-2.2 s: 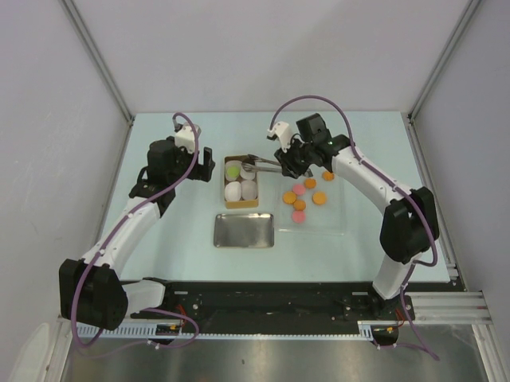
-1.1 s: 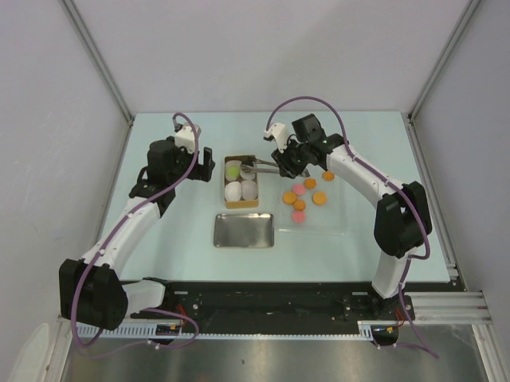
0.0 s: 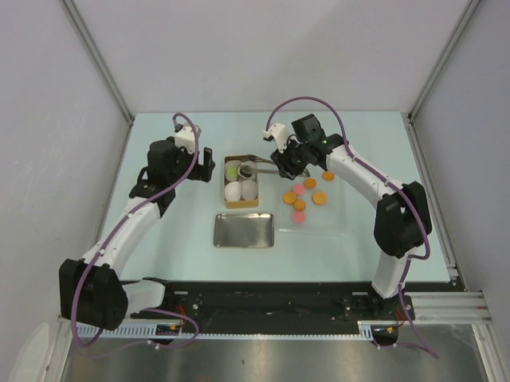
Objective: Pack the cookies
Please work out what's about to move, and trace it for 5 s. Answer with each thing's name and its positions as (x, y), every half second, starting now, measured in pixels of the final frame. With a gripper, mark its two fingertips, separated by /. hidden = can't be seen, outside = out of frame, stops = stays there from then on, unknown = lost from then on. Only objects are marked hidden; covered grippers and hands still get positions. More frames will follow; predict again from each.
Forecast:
metal tongs: (273, 168) (276, 165) (302, 172) (318, 184) (319, 202) (319, 203) (319, 203) (320, 204) (319, 203) (315, 202) (314, 201)
robot's right gripper: (281, 175)/(287, 167) (284, 172)/(289, 163) (308, 169)/(315, 161) (325, 196)/(332, 188) (327, 210)/(333, 201) (327, 210)/(333, 202) (328, 211)/(334, 202) (329, 210)/(336, 202) (327, 210)/(333, 202) (323, 209)/(329, 201) (323, 208)/(328, 201)

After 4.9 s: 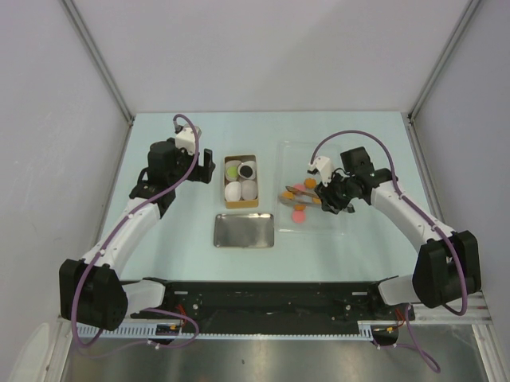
metal tongs: (314, 201) (315, 200) (301, 186) (280, 177) (266, 183) (261, 188) (260, 189) (260, 188) (264, 185) (284, 171) (317, 188)
round orange cookie: (288, 196) (290, 194) (274, 180) (252, 170) (237, 177) (232, 185) (231, 185) (232, 187) stops
robot's right gripper: (323, 208)/(328, 201) (324, 205)/(329, 199) (314, 191)/(319, 184) (288, 183)/(291, 176) (274, 188)/(277, 181) (268, 193)/(271, 186) (268, 193)/(271, 186) (267, 194)/(271, 185) (267, 195)/(272, 184) (289, 180)/(295, 169) (329, 197)/(337, 189)

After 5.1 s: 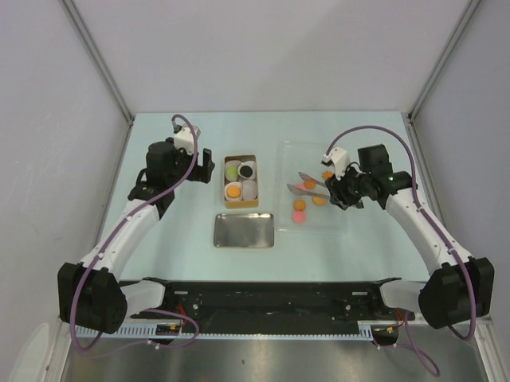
metal tongs: (324, 193) (330, 201) (330, 201) (328, 198) (326, 196) (323, 196) (323, 193) (313, 184) (294, 181) (279, 186) (276, 188)
round pink cookie: (299, 189) (299, 189) (299, 189) (299, 188) (300, 188) (300, 186) (301, 184) (289, 174) (267, 173) (252, 182) (250, 185)
robot's right gripper: (331, 201)/(339, 192) (338, 211)/(346, 203) (337, 209)/(345, 202) (335, 207)/(343, 200) (334, 205)/(341, 198) (332, 204)/(337, 199) (332, 203)/(337, 199) (326, 189)/(331, 184) (296, 185)/(300, 179) (288, 192)/(292, 186) (285, 193)/(288, 187)

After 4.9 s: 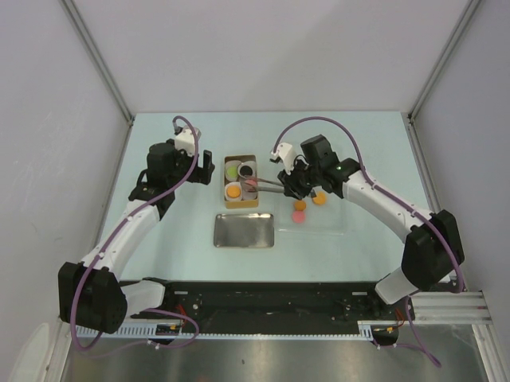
metal tongs: (277, 188) (276, 188) (275, 189) (275, 188) (275, 188) (276, 173) (323, 150) (362, 163) (390, 187) (386, 190) (384, 192)
robot's right gripper: (285, 193)/(289, 187) (284, 193)/(287, 187) (284, 194)/(288, 188) (283, 195)/(288, 186) (283, 194)/(288, 185) (285, 182)/(291, 172) (322, 155)/(330, 150) (381, 173)/(391, 171) (388, 195)/(397, 195) (383, 200)/(394, 199) (380, 203)/(395, 201)

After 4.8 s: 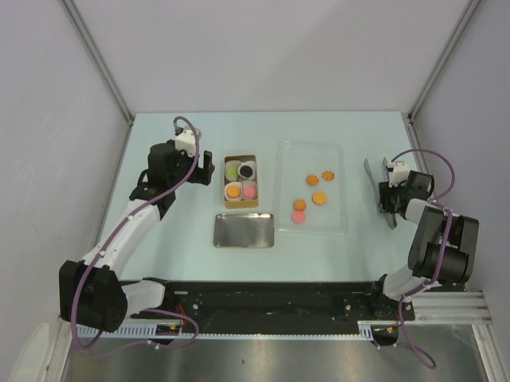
yellow and silver tin lid: (244, 230) (244, 230) (244, 230) (244, 230) (244, 230) (244, 230) (244, 230) (235, 237) (227, 234) (229, 210) (238, 189)
robot's left gripper: (190, 159)/(213, 166) (191, 160)/(213, 167) (191, 160)/(213, 167) (196, 177)/(216, 190) (199, 194)/(218, 209) (203, 217)/(218, 225) (211, 221)/(221, 227) (211, 220)/(214, 221) (205, 219)/(205, 219) (205, 182)/(205, 182) (210, 166)/(210, 166)
robot's right gripper: (380, 204)/(393, 203) (378, 204)/(396, 202) (372, 180)/(397, 173) (300, 202)/(314, 186) (283, 222)/(294, 205) (286, 217)/(298, 200) (290, 213)/(302, 197) (290, 213)/(302, 198) (287, 215)/(298, 199) (270, 213)/(282, 192) (265, 205)/(276, 186)

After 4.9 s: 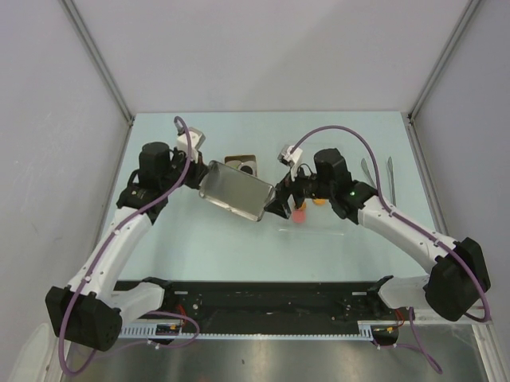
yellow and silver tin lid: (237, 190) (243, 180) (247, 176) (250, 174) (254, 169) (259, 152) (259, 140) (254, 143) (250, 144) (242, 139) (237, 138)
robot's left gripper: (209, 168)/(209, 168) (214, 158)/(214, 158) (216, 154)/(216, 154) (217, 154)/(217, 154) (212, 153)/(217, 155) (208, 139)/(228, 146) (234, 143)/(245, 139) (243, 146)/(251, 138) (244, 148)/(248, 143) (244, 146)/(245, 145) (235, 131)/(236, 130)
robot's right gripper: (265, 207)/(276, 188) (276, 183)/(285, 168) (271, 186)/(278, 169) (266, 183)/(271, 174) (268, 176)/(270, 174) (275, 164)/(277, 162) (273, 153)/(276, 151) (261, 158)/(262, 155) (256, 155)/(257, 154) (254, 163)/(259, 155) (251, 181)/(262, 165)

